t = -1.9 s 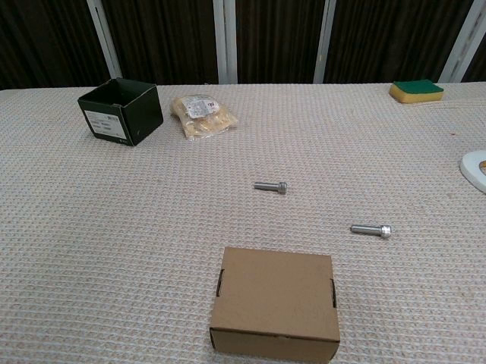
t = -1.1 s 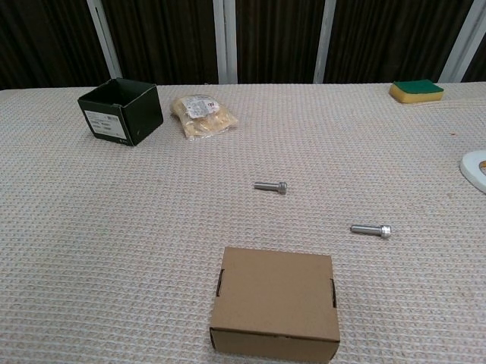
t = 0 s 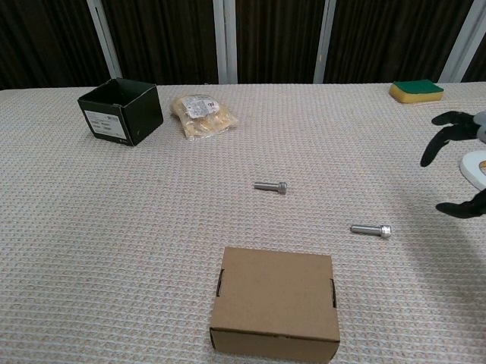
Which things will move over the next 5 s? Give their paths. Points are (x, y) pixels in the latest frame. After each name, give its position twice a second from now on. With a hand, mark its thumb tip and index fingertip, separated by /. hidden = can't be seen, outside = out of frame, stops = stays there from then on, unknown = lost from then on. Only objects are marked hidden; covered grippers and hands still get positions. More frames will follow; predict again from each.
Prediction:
silver socket-head bolt: (371, 231) (371, 231) (371, 231) (371, 231) (371, 231) (372, 233) (374, 233) (368, 226) (352, 214) (358, 200) (381, 186)
grey and black robot hand: (438, 207)/(424, 164) (374, 217)/(368, 192) (361, 228)/(357, 208) (355, 236)/(354, 221) (356, 238)/(355, 223) (358, 237)/(358, 225) (358, 235)/(360, 225) (353, 228)/(355, 216) (347, 212)/(350, 202) (356, 197)/(359, 187) (380, 183)/(383, 174)

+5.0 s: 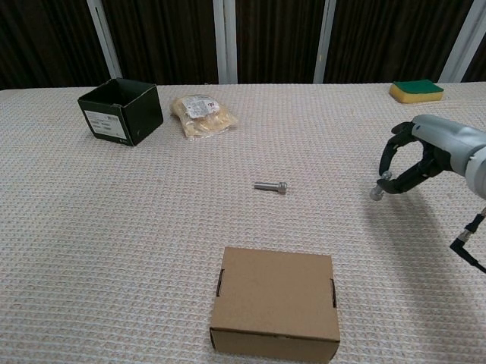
silver socket-head bolt: (381, 186) (398, 190) (398, 196) (399, 196) (400, 197) (400, 197) (399, 199) (399, 199) (399, 199) (399, 199) hidden
grey and black robot hand: (380, 183)/(383, 174) (396, 186)/(400, 178) (396, 192)/(399, 184) (398, 192)/(402, 184) (398, 193)/(400, 186) (400, 192)/(398, 186) (399, 195)/(395, 185) (390, 197)/(383, 166) (330, 158)/(323, 124) (292, 168)/(292, 136) (273, 180)/(276, 155)

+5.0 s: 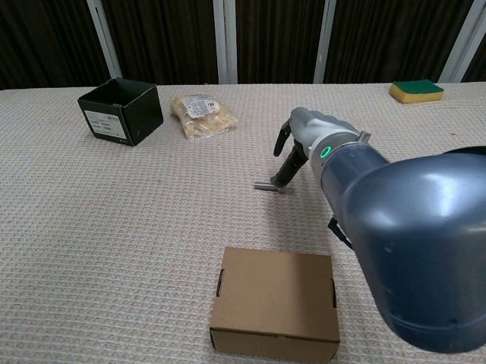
silver socket-head bolt: (271, 187) (271, 187) (271, 187) (271, 187) (271, 187) (271, 187) (271, 187) (269, 190) (265, 185) (266, 180) (270, 176)
grey and black robot hand: (273, 180)/(276, 155) (256, 190)/(259, 166) (256, 192)/(259, 172) (257, 192)/(260, 176) (259, 192)/(262, 179) (260, 193)/(263, 180) (264, 193)/(267, 183) (263, 195)/(265, 185) (258, 189)/(261, 180) (259, 183)/(263, 174) (264, 177)/(269, 168)

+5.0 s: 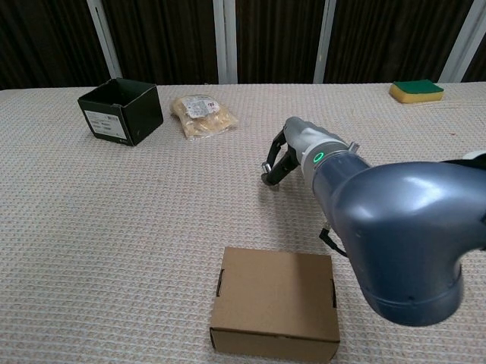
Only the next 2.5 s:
grey and black robot hand: (264, 177)/(269, 168) (268, 174)/(273, 165) (270, 176)/(273, 167) (271, 178)/(274, 166) (270, 164)/(272, 150) (346, 96)/(342, 72)

